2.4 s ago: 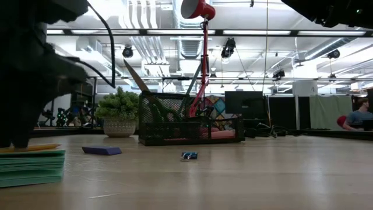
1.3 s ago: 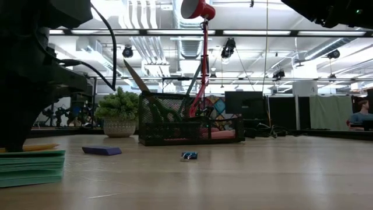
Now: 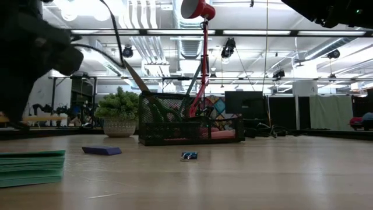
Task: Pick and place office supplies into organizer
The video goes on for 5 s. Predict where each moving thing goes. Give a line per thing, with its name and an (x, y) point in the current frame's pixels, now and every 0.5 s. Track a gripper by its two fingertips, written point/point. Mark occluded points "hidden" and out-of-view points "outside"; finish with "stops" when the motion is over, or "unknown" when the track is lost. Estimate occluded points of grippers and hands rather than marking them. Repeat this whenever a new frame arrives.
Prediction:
yellow pencil: (26, 118) (67, 85) (118, 72) (170, 58) (172, 76) (174, 94) (174, 109) stops
robot's left gripper: (14, 120)/(14, 120) (123, 37)/(123, 36) (179, 10)/(179, 10) (175, 40)/(175, 40) (179, 70)/(180, 70) (180, 77)/(181, 78) (178, 78)/(183, 79) (183, 49)/(186, 47) (149, 50)/(141, 40) (118, 86)/(110, 78) (105, 142)/(91, 140)

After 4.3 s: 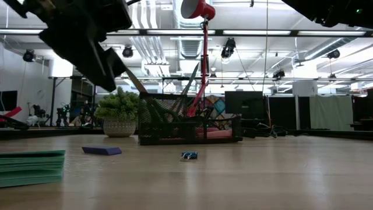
purple eraser: (102, 151) (102, 150) (107, 147) (114, 143) (114, 143) (124, 135) (151, 111) (161, 110) (161, 127) hidden hidden
robot's left gripper: (118, 83)/(110, 73) (110, 122)/(101, 118) (109, 145)/(91, 143) (122, 136)/(110, 136) (124, 152)/(117, 154) (120, 148)/(120, 148) (162, 108)/(163, 108) (165, 106)/(165, 107) (165, 120)/(166, 121) (168, 106)/(172, 109) (138, 73)/(139, 59)

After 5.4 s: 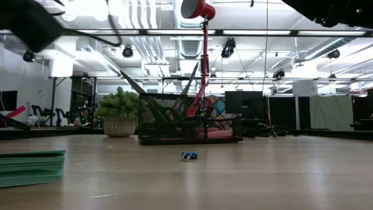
green eraser: hidden hidden hidden hidden hidden hidden (128, 83) (153, 110) (161, 131) (159, 134) (156, 138)
robot's left gripper: outside outside outside outside outside outside (133, 79)/(133, 79) (161, 107)/(161, 107) (161, 105)/(164, 106) (177, 80)/(179, 75) (146, 71)/(142, 51)

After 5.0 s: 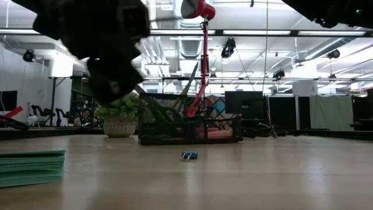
green sticky note pad: (30, 169) (30, 169) (30, 169) (30, 169) (30, 169) (29, 172) (31, 172) (34, 174) (35, 175) (35, 173) (37, 147)
robot's left gripper: (146, 71)/(142, 51) (85, 25)/outside outside outside outside outside outside outside outside outside outside

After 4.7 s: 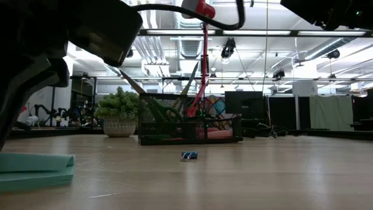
green sticky note pad: (35, 172) (38, 130) (57, 108) (123, 95) (189, 82) (240, 75) (228, 87) (212, 98) (207, 111) (208, 112) (209, 113)
robot's left gripper: outside outside (35, 58)/(35, 58) (107, 65)/(107, 65) (197, 53)/(197, 53) (224, 59)/(224, 59) (216, 70)/(216, 70) (204, 80)/(204, 80) (200, 90)/(200, 90) (204, 90)/(204, 90) (204, 91)/(205, 91)

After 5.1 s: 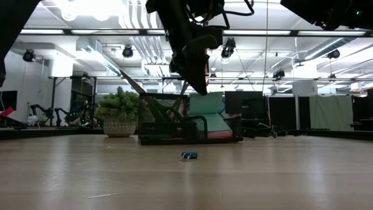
green sticky note pad: (209, 114) (210, 127) (210, 127) (207, 129) stops
robot's left gripper: (204, 91)/(205, 91) (209, 87)/(213, 86) (226, 69)/(234, 58) (222, 64)/(232, 53) (223, 40)/(233, 27) (219, 33)/(233, 17) (188, 77)/(206, 68) (181, 114)/(199, 109) (199, 110)/(219, 103) (195, 124)/(228, 111) (175, 150)/(208, 147)

